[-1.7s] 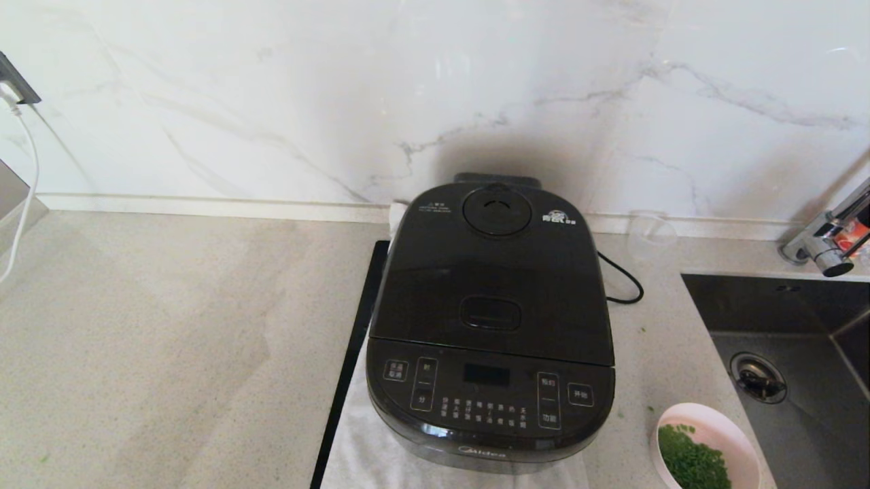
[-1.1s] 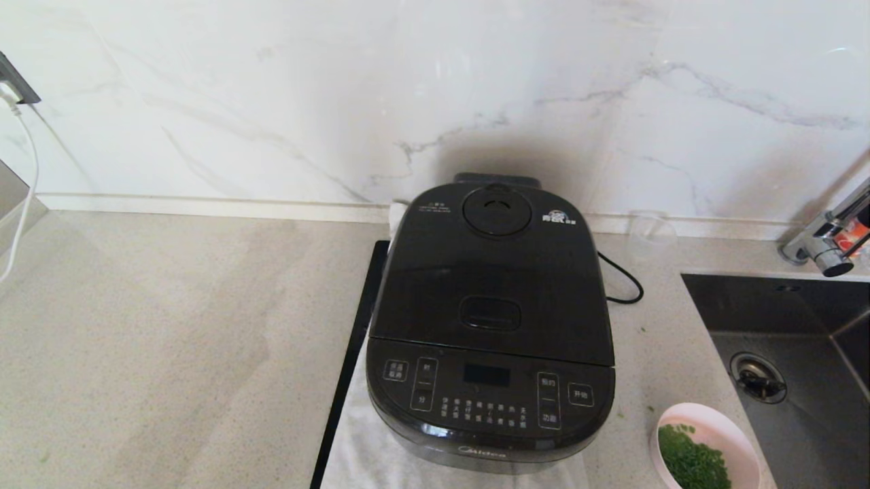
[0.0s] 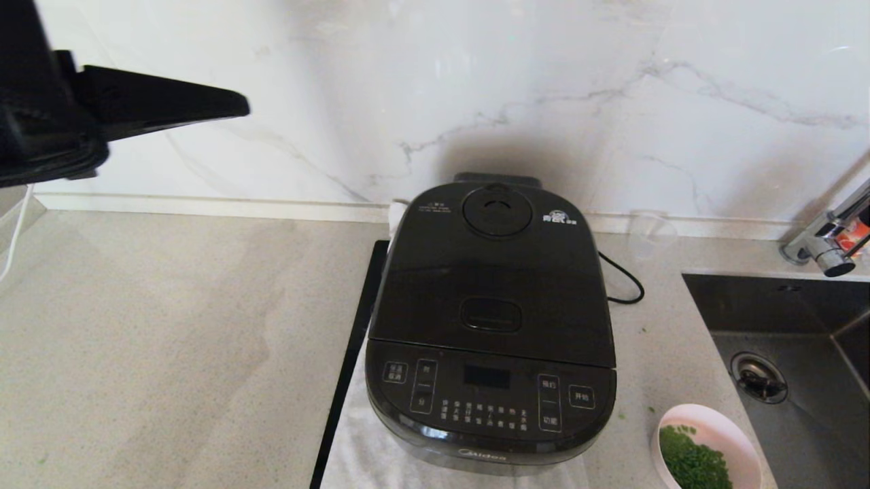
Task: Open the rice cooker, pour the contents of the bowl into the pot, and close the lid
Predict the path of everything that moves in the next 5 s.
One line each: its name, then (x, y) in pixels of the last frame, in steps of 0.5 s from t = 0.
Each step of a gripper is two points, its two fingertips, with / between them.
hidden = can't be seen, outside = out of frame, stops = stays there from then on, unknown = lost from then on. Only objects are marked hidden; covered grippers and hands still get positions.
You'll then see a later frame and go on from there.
black rice cooker lid: (492, 272) (492, 272) (492, 272) (492, 272) (492, 272) (492, 272) (492, 272) (492, 272) (506, 243) (520, 146) (523, 108)
left gripper: (246, 99)/(249, 111) (393, 182)/(394, 192) (484, 251)/(484, 261) (489, 289)/(489, 298) (492, 303)/(492, 313) (490, 308)/(490, 317) (489, 312)/(489, 322) (487, 314)/(487, 324) (517, 248)/(518, 258) (412, 69)/(414, 72) (289, 182)/(290, 191)

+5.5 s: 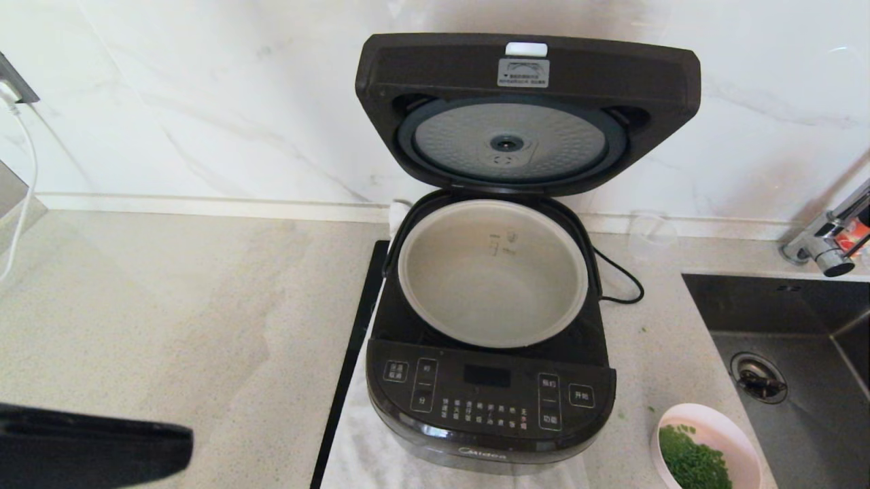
black rice cooker lid: (523, 110) (523, 110) (523, 110) (523, 110) (523, 110) (525, 99) (525, 91) stops
left gripper: (192, 436)/(189, 459) (397, 357)/(397, 374) (479, 269)/(480, 282) (533, 198)/(536, 210) (551, 163)/(553, 175) (553, 141)/(556, 152) (556, 120)/(559, 132) (565, 113)/(568, 124) (567, 109)/(570, 120) (539, 135)/(541, 147) outside

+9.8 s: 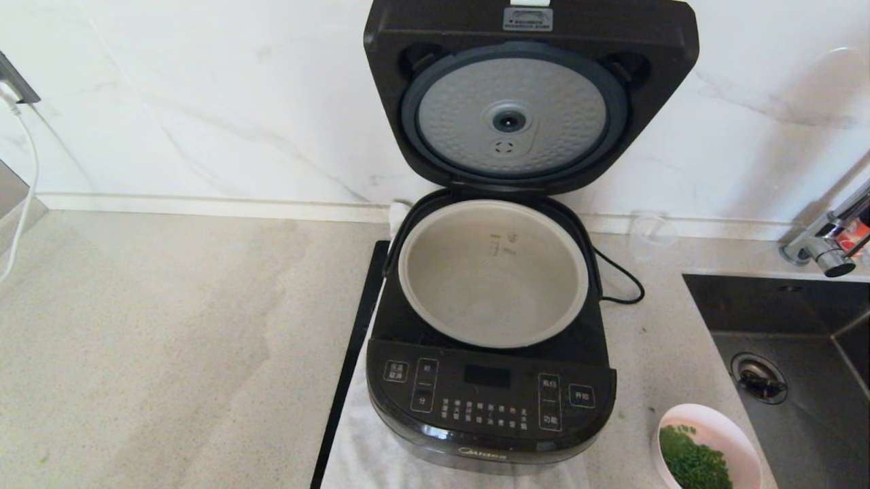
right gripper: outside outside outside (857, 301)/(861, 310) (846, 287)/(849, 295) (829, 270)/(833, 277) (822, 265)/(826, 273) (819, 266)/(823, 274) (820, 261)/(824, 269) (821, 249)/(825, 258) (820, 235)/(824, 243)

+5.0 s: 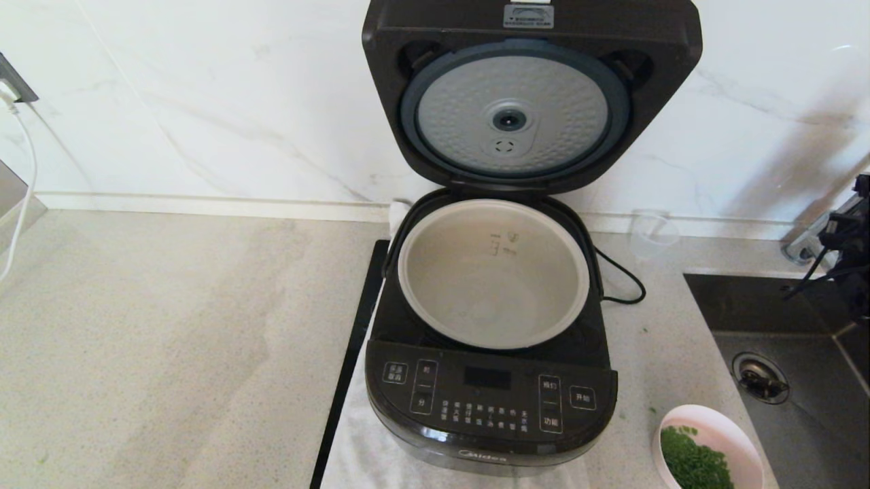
right gripper: (820, 235)/(824, 243) (814, 237)/(818, 245) (809, 242)/(813, 250) (807, 247)/(812, 255) (809, 253)/(814, 261) (814, 249)/(818, 258) (815, 251)/(818, 259) (807, 291)/(810, 299) outside outside outside

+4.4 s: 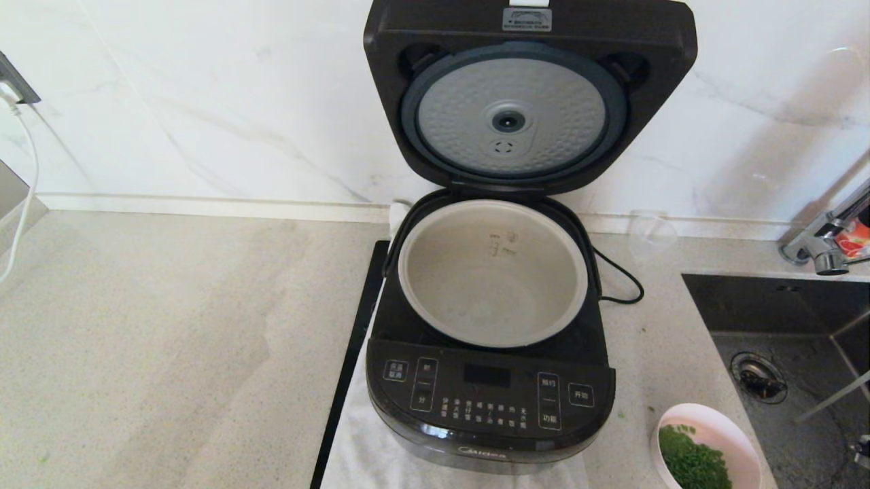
right gripper: outside outside outside outside (738, 488)/(749, 488) (720, 484)/(735, 488) (711, 469)/(741, 488) (708, 461)/(746, 488) (711, 462)/(744, 487) (724, 456)/(746, 473) (737, 449)/(748, 459)

